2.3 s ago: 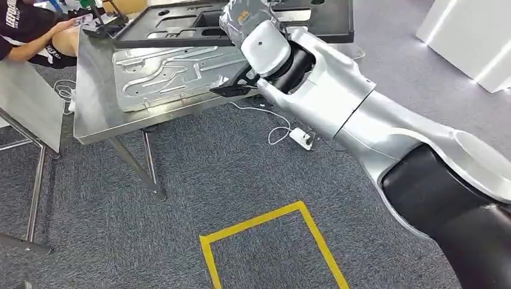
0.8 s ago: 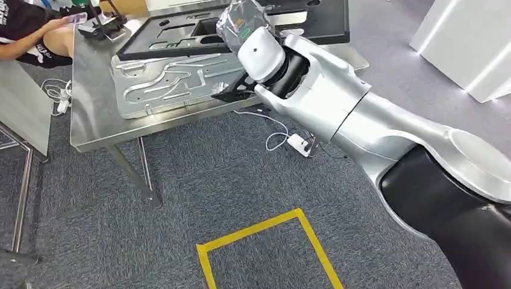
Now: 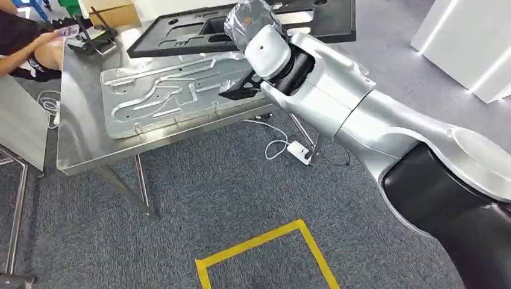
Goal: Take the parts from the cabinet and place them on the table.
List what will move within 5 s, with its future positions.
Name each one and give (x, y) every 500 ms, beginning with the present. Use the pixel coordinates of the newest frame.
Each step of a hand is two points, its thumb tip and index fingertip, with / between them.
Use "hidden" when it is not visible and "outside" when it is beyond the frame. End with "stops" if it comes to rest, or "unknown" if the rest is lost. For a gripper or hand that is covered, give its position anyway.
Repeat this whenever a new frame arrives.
black plastic panel with cutouts: (248, 26) (251, 27) (254, 28) (255, 28) (255, 29) (257, 31) (257, 33) (256, 32) (259, 34) (259, 34) (265, 31)
five-fingered robot hand: (241, 42)/(230, 23) (243, 43)/(232, 25) (246, 44)/(234, 26) (246, 44)/(234, 26) (247, 44)/(235, 26) (248, 46)/(236, 28) (249, 48)/(237, 31) (248, 47)/(236, 30) (251, 49)/(239, 31) (252, 50)/(240, 32) (255, 46)/(243, 29)

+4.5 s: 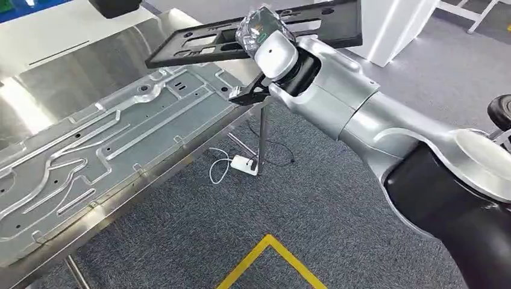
black plastic panel with cutouts: (259, 34) (265, 31) (266, 29) (268, 27) (268, 28) (267, 31) (266, 34) (266, 35) (267, 35) (272, 35) (266, 36)
five-fingered robot hand: (252, 50)/(240, 32) (255, 46)/(243, 29) (256, 44)/(243, 26) (257, 42)/(245, 24) (258, 43)/(246, 26) (258, 47)/(246, 30) (258, 49)/(246, 32) (257, 50)/(245, 33) (259, 50)/(246, 34) (264, 50)/(252, 33) (258, 51)/(247, 35)

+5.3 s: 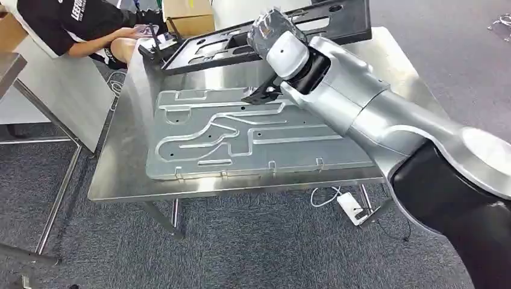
black plastic panel with cutouts: (271, 37) (274, 38) (275, 36) (280, 52) (276, 68) (266, 84) (260, 93) (256, 97) (253, 101) (258, 87) (257, 72)
five-fingered robot hand: (263, 52)/(251, 36) (267, 53)/(255, 38) (269, 50)/(257, 34) (274, 66)/(266, 50) (273, 78)/(270, 53) (269, 88)/(270, 49) (269, 88)/(272, 44) (271, 82)/(275, 38) (274, 76)/(278, 31) (272, 69)/(275, 22) (271, 63)/(275, 15)

